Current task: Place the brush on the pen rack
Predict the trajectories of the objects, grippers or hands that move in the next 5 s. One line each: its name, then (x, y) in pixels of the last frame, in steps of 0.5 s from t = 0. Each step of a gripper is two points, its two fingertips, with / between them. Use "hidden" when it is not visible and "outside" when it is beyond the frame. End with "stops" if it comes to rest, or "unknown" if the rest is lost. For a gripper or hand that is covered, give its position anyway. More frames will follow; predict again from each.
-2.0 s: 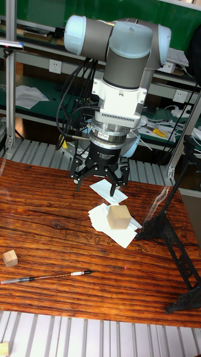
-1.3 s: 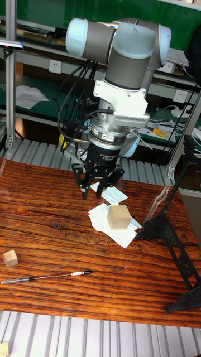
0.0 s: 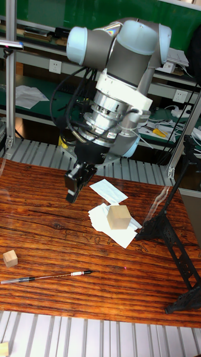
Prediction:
black two-finger gripper: (70, 202)/(71, 201) (68, 208)/(69, 206) (69, 202)/(69, 201) (69, 201)/(69, 199) (70, 202)/(70, 200) (71, 204)/(71, 203) (70, 205)/(70, 204) (71, 208)/(71, 207) (72, 213)/(72, 211) (73, 215)/(73, 214) (72, 215)/(72, 214)

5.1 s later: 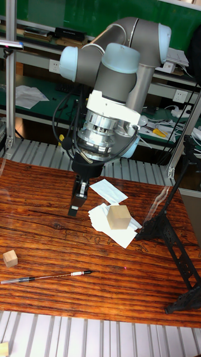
black two-finger gripper: (72, 216)/(72, 214) (70, 215)/(70, 214) (71, 215)/(71, 213) (72, 213)/(72, 211) (73, 212)/(74, 207) (75, 211)/(75, 206) (72, 223)/(72, 218) (68, 235)/(68, 230) (67, 243)/(66, 237) stops

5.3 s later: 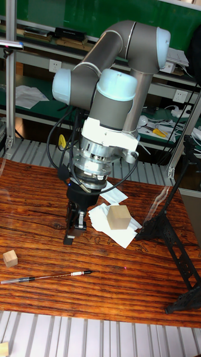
black two-finger gripper: (68, 244)/(67, 238) (61, 241)/(61, 235) (60, 241)/(61, 235) (64, 247)/(63, 241) (65, 256)/(64, 250) (66, 265)/(65, 259) (66, 270)/(66, 264) (67, 273)/(66, 267) (67, 276)/(67, 270) (67, 279)/(67, 273) (67, 280)/(66, 274)

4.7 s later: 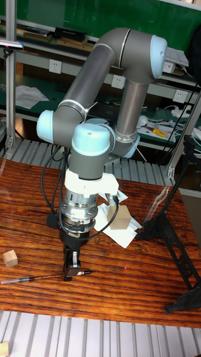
thin calligraphy brush with clear cap: (49, 277) (49, 277) (49, 277) (47, 276) (48, 275) (59, 274) (70, 273) (83, 269) (98, 261) (113, 253) (121, 248)
black two-finger gripper: (68, 280)/(67, 274) (66, 280)/(66, 274) (65, 280)/(65, 274) (63, 279)/(63, 275) (63, 278)/(63, 275) (73, 278)/(73, 275) (83, 277)/(83, 274) (95, 274)/(95, 271) (108, 265)/(109, 263) (121, 257)/(122, 254) (127, 252)/(128, 249)

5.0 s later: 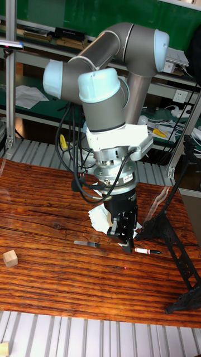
thin calligraphy brush with clear cap: (121, 248) (125, 234) (124, 229) (119, 230) (115, 231) (112, 233) (119, 240) (125, 245) (129, 244) (134, 238) (141, 223)
black two-finger gripper: (127, 252)/(128, 249) (131, 239)/(132, 236) (130, 234)/(131, 231) (125, 235)/(127, 232) (122, 236)/(123, 233) (118, 238)/(120, 235) (125, 245)/(127, 242) (131, 249)/(133, 246) (135, 248)/(137, 245) (139, 241)/(141, 238) (146, 226)/(147, 224)

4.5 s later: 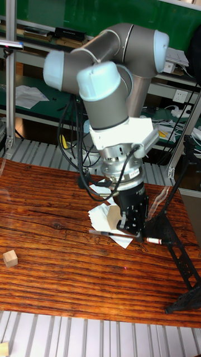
thin calligraphy brush with clear cap: (134, 238) (141, 223) (147, 208) (153, 200) (158, 194) (163, 189) (166, 190) (169, 191) (170, 191) (171, 191) (173, 191)
black two-finger gripper: (139, 241)/(141, 238) (146, 226)/(147, 224) (152, 212)/(154, 209) (158, 204)/(159, 202) (163, 199)/(164, 196) (168, 194)/(169, 191) (171, 195)/(173, 192) (174, 196)/(176, 194) (175, 196)/(177, 194) (176, 196)/(177, 194) (178, 196)/(180, 193)

